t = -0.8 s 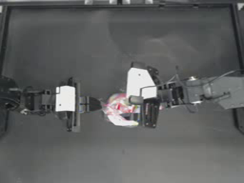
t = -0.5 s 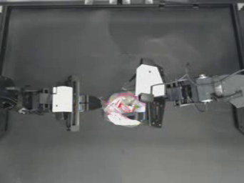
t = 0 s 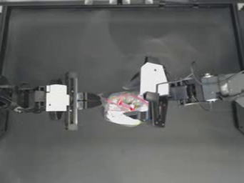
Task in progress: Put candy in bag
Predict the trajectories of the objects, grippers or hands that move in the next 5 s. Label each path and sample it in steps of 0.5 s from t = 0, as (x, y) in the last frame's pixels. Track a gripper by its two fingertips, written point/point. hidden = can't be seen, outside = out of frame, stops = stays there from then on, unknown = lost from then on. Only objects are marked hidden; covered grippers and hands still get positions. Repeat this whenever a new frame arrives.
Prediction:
robot's left gripper: (106, 100)/(106, 101) (106, 98)/(106, 100) (100, 98)/(100, 100) (99, 100)/(99, 101) (100, 99)/(100, 107) (101, 88)/(101, 115) (98, 84)/(98, 112) (90, 80)/(90, 110) (82, 79)/(81, 110) (72, 79)/(71, 110) (64, 77)/(63, 109)
robot's right gripper: (124, 111)/(127, 83) (128, 110)/(131, 81) (129, 110)/(132, 81) (130, 110)/(133, 81) (131, 110)/(134, 81) (131, 111)/(134, 82) (134, 111)/(137, 81) (143, 111)/(145, 81) (152, 109)/(153, 79) (160, 108)/(161, 78) (167, 104)/(167, 73)

